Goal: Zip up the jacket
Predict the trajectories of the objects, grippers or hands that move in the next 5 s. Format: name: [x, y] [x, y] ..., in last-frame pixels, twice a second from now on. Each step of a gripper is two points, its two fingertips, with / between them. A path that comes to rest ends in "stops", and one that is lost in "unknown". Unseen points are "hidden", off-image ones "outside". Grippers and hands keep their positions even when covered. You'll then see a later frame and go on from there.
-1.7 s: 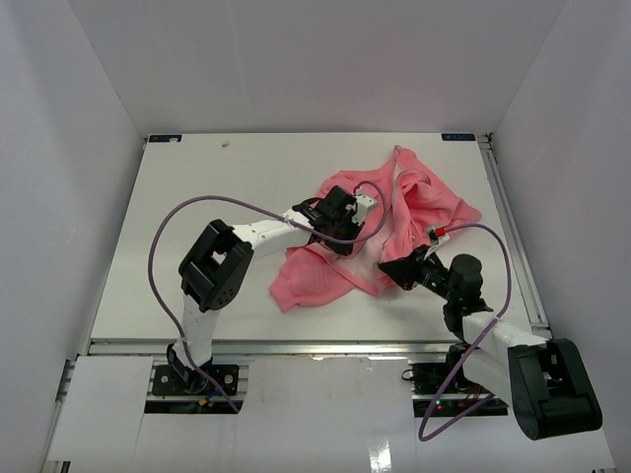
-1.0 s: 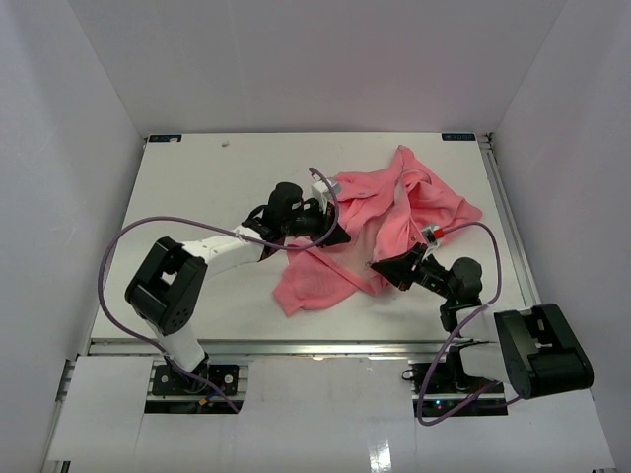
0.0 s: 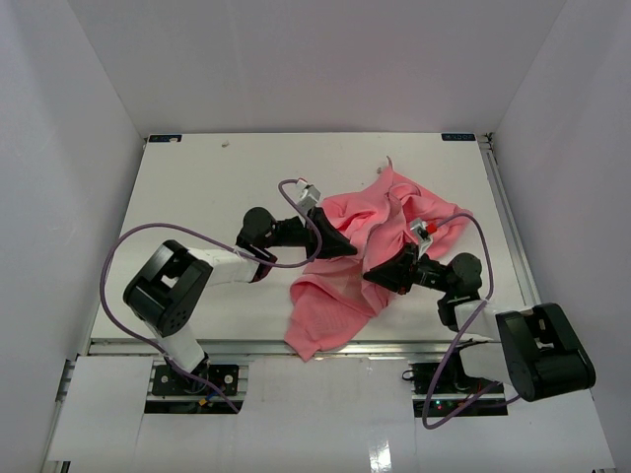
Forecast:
robot's right gripper: [363, 273]/[363, 273] [366, 270]/[366, 270] [367, 266]/[367, 266] [368, 263]/[368, 263] stops

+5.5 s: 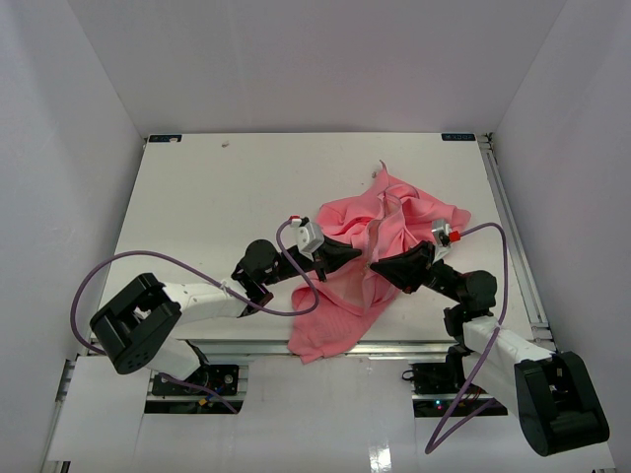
robot's left gripper: [362, 251]/[362, 251] [362, 251]/[362, 251] [362, 252]/[362, 252] [362, 252]/[362, 252] [362, 252]/[362, 252] [363, 253]/[363, 253] [361, 254]/[361, 254] [361, 255]/[361, 255] [364, 263]/[364, 263] [362, 262]/[364, 270] [364, 257]/[369, 278]

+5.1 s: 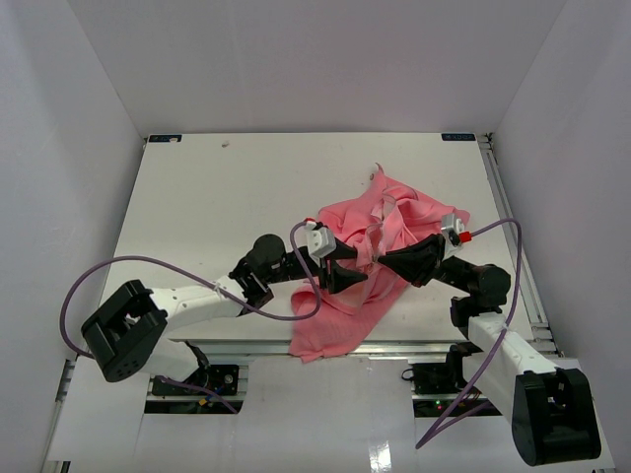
robot's left gripper: [362, 253]/[368, 275] [352, 251]/[354, 265] [346, 243]/[353, 252] [351, 249]/[359, 253] [363, 260]/[371, 265] [366, 258]/[372, 262] [369, 259]/[369, 259] [367, 259]/[367, 259] [367, 258]/[367, 258] [367, 253]/[367, 253] [364, 252]/[364, 252]
robot's right gripper: [378, 256]/[378, 256] [378, 256]/[378, 256] [378, 257]/[378, 257] [379, 256]/[379, 256] [379, 256]/[379, 256] [379, 256]/[379, 256] [379, 256]/[379, 256] [379, 253]/[379, 253] [379, 248]/[379, 248] [379, 241]/[379, 241] [376, 240]/[376, 240]

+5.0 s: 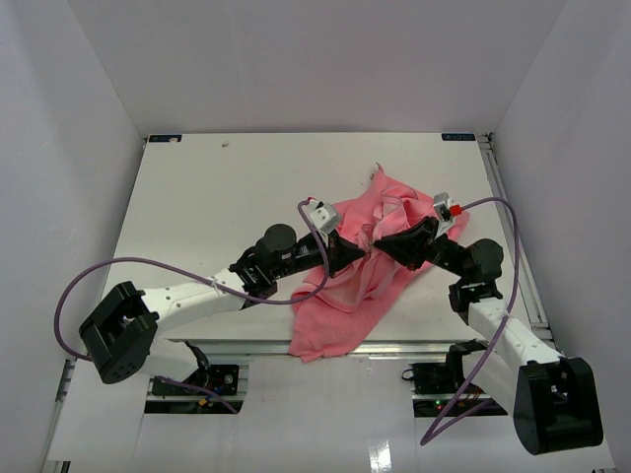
robot's left gripper: [364, 252]/[364, 252] [360, 254]/[360, 254] [356, 261]/[356, 261] [356, 261]/[356, 261] [356, 261]/[356, 261] [356, 261]/[356, 261] [356, 263]/[356, 263] stops
robot's right gripper: [375, 240]/[375, 240] [376, 241]/[379, 236] [372, 232]/[383, 225] [359, 266]/[370, 257] [359, 270]/[370, 264] [357, 270]/[366, 265] [355, 275]/[375, 264] [355, 291]/[369, 272] [359, 300]/[369, 281] [357, 291]/[368, 274] [356, 289]/[366, 273]

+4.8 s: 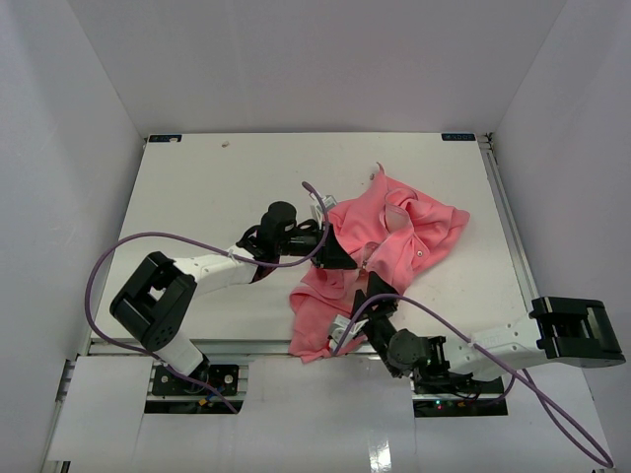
robot's right gripper: [356, 289]/[368, 272] [358, 287]/[367, 271] [356, 277]/[361, 270] [359, 273]/[363, 269] [358, 268]/[370, 257] [357, 273]/[362, 270] [359, 272]/[366, 268] [359, 272]/[368, 266] [356, 276]/[364, 270] [354, 275]/[361, 269] [360, 269]/[360, 269]

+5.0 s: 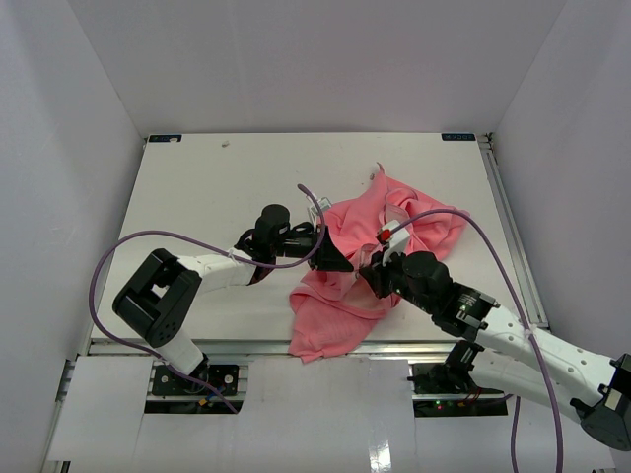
robot's right gripper: [359, 269]/[359, 269] [364, 260]/[364, 260] [364, 258]/[369, 257] [357, 251]/[369, 246] [358, 234]/[363, 228] [357, 252]/[359, 245] [358, 258]/[362, 251] [354, 269]/[367, 253] [351, 287]/[368, 270] [347, 291]/[355, 283] [348, 287]/[357, 282]

